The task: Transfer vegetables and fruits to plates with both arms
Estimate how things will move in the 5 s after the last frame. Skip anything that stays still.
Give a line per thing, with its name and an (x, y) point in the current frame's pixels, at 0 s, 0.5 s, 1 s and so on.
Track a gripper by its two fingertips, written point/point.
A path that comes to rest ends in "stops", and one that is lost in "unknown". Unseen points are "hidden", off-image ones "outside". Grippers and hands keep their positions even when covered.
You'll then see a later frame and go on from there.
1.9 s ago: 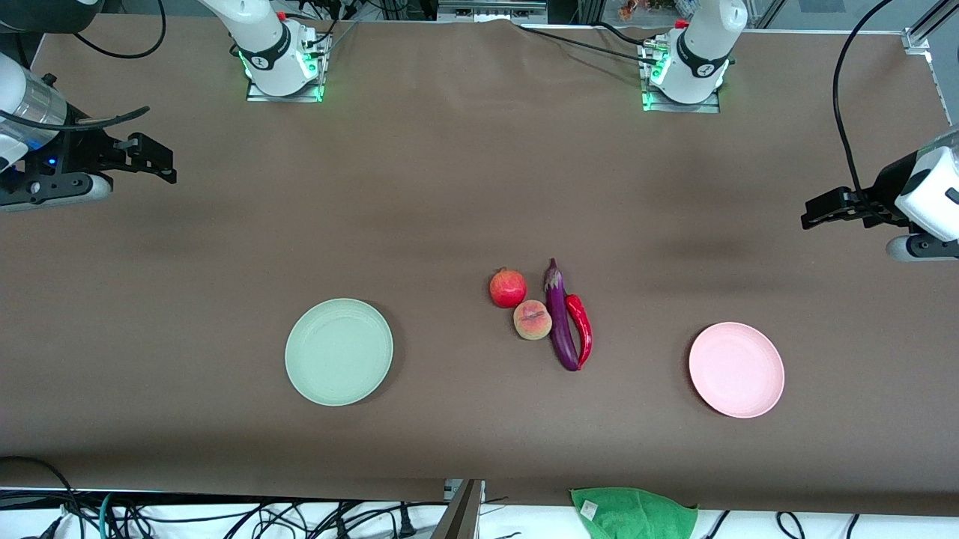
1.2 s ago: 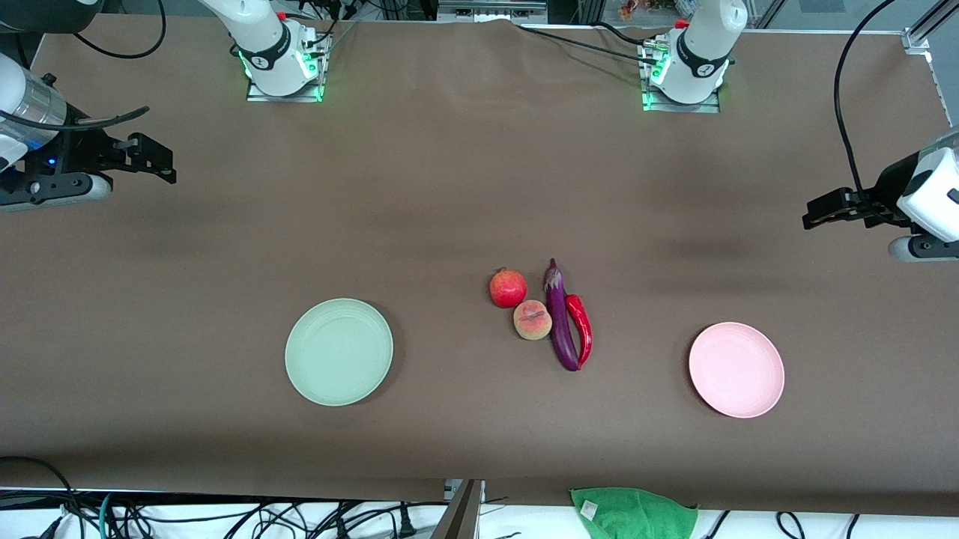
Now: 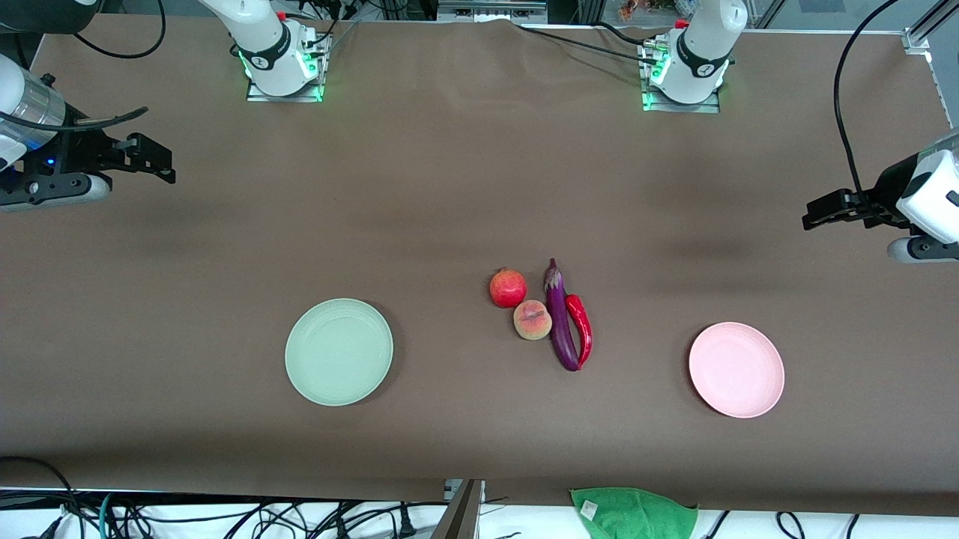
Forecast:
robot's left gripper: (806, 224)/(861, 221) (806, 224)/(861, 221) (803, 223)/(859, 221) (791, 226)/(846, 224) (744, 257)/(796, 259) (672, 304)/(718, 302) (618, 322)/(660, 318) (581, 326)/(620, 318) (571, 328)/(609, 320) (575, 331)/(613, 321) (580, 332)/(615, 322)

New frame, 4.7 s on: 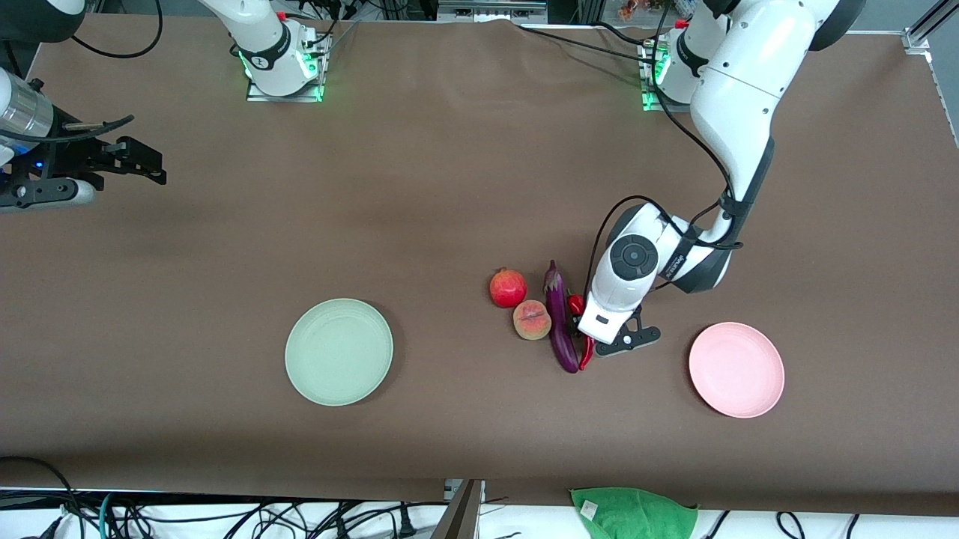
red chili pepper: (583, 331) (592, 336) (602, 341) (636, 351) (701, 367) (718, 367) (734, 367) (745, 367) stops
robot's left gripper: (578, 332)/(616, 321) (579, 332)/(612, 322) (587, 330)/(597, 327) (634, 354)/(645, 352) (718, 369)/(730, 370) (738, 366)/(750, 367) (736, 368)/(755, 369) (724, 368)/(765, 368) (716, 368)/(757, 369) (689, 365)/(728, 364) (678, 361)/(718, 359)
robot's right gripper: (105, 185)/(162, 179) (104, 184)/(160, 179) (103, 185)/(160, 180) (104, 189)/(161, 184) (115, 195)/(172, 188) (178, 231)/(231, 220) (293, 253)/(339, 248) (437, 276)/(481, 276) (470, 285)/(511, 283) (479, 286)/(519, 285) (484, 286)/(524, 286)

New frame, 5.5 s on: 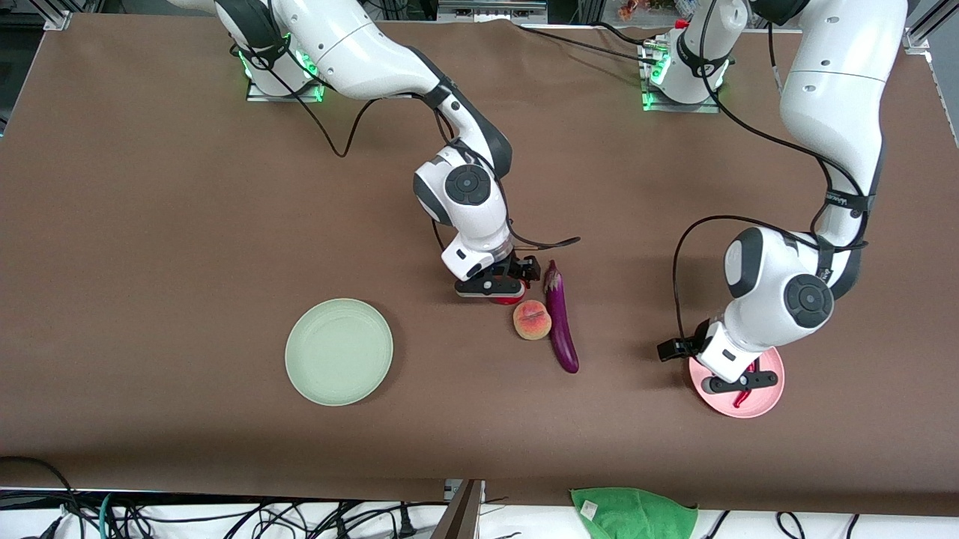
red pomegranate: (506, 286) (505, 286) (494, 294) (450, 312) (372, 340) (324, 351) (306, 355) (310, 353) stops
purple eggplant: (560, 317) (560, 317) (560, 317) (560, 317) (560, 317) (559, 317) (559, 317) (560, 317) (580, 329) (641, 347) (706, 359)
robot's left gripper: (663, 356)/(703, 352) (642, 352)/(680, 345) (618, 346)/(655, 336) (587, 341)/(623, 328) (573, 347)/(607, 331) (554, 351)/(589, 335) (547, 353)/(581, 338) (553, 351)/(572, 342) (569, 361)/(583, 354) (626, 378)/(642, 373) (696, 390)/(713, 389)
robot's right gripper: (486, 285)/(526, 286) (484, 286)/(523, 286) (481, 293)/(515, 293) (430, 315)/(467, 313) (342, 344)/(380, 334) (285, 356)/(321, 344) (286, 357)/(321, 345) (286, 355)/(325, 340) (305, 348)/(345, 336) (388, 325)/(429, 323) (480, 300)/(519, 302)

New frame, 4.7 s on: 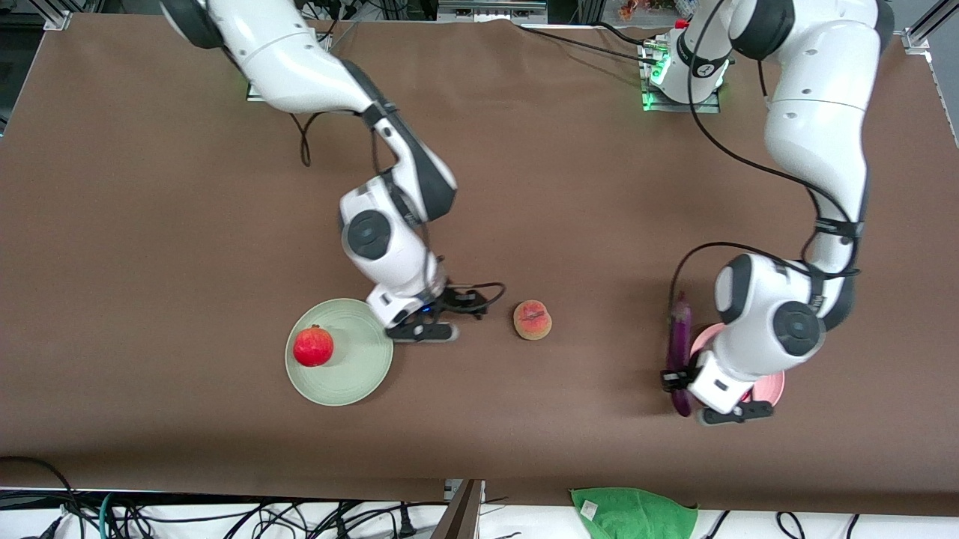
purple eggplant: (679, 356) (734, 361) (734, 358) (730, 355) (719, 352) stops
peach: (532, 319) (532, 319) (532, 319) (532, 319) (527, 324) (504, 339) (452, 351) (371, 355) (357, 351) (361, 334) (367, 330)
robot's left gripper: (664, 386)/(681, 384) (718, 391)/(736, 390) (725, 386)/(742, 386) (716, 384)/(736, 383) (712, 385)/(752, 384) (727, 368)/(770, 368) (764, 310)/(813, 312) (815, 254)/(874, 256) (827, 216)/(890, 217) (813, 192)/(873, 193) (807, 194)/(867, 194)
robot's right gripper: (436, 316)/(476, 316) (493, 293)/(531, 294) (500, 304)/(539, 304) (512, 311)/(549, 309) (512, 322)/(542, 320) (494, 330)/(525, 329) (430, 346)/(462, 347) (343, 349)/(376, 347) (337, 345)/(368, 343) (325, 342)/(367, 340) (289, 342)/(333, 340)

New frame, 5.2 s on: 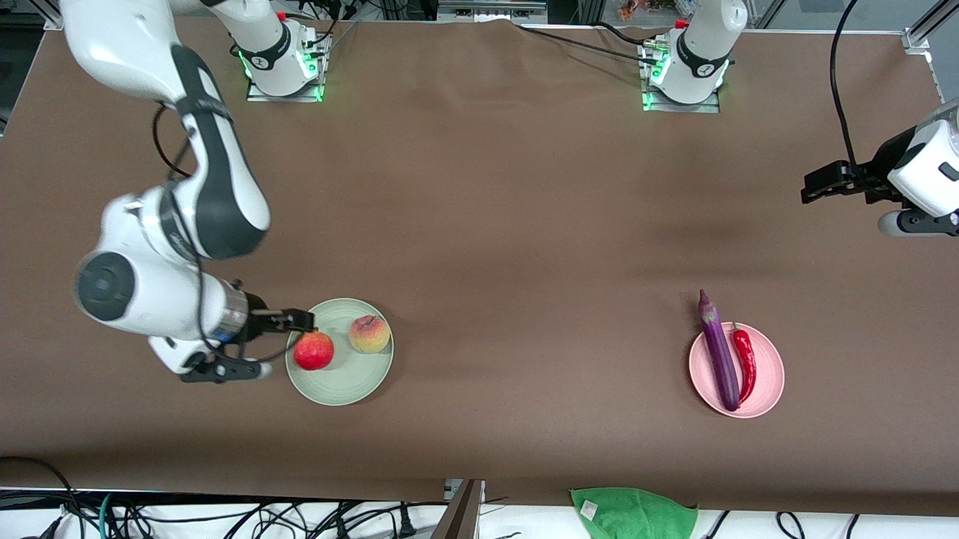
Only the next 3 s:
robot's right gripper: (262, 329)/(308, 327) (173, 244)/(226, 243) (149, 215)/(206, 212) (129, 217)/(188, 213) (107, 216)/(168, 214) stops

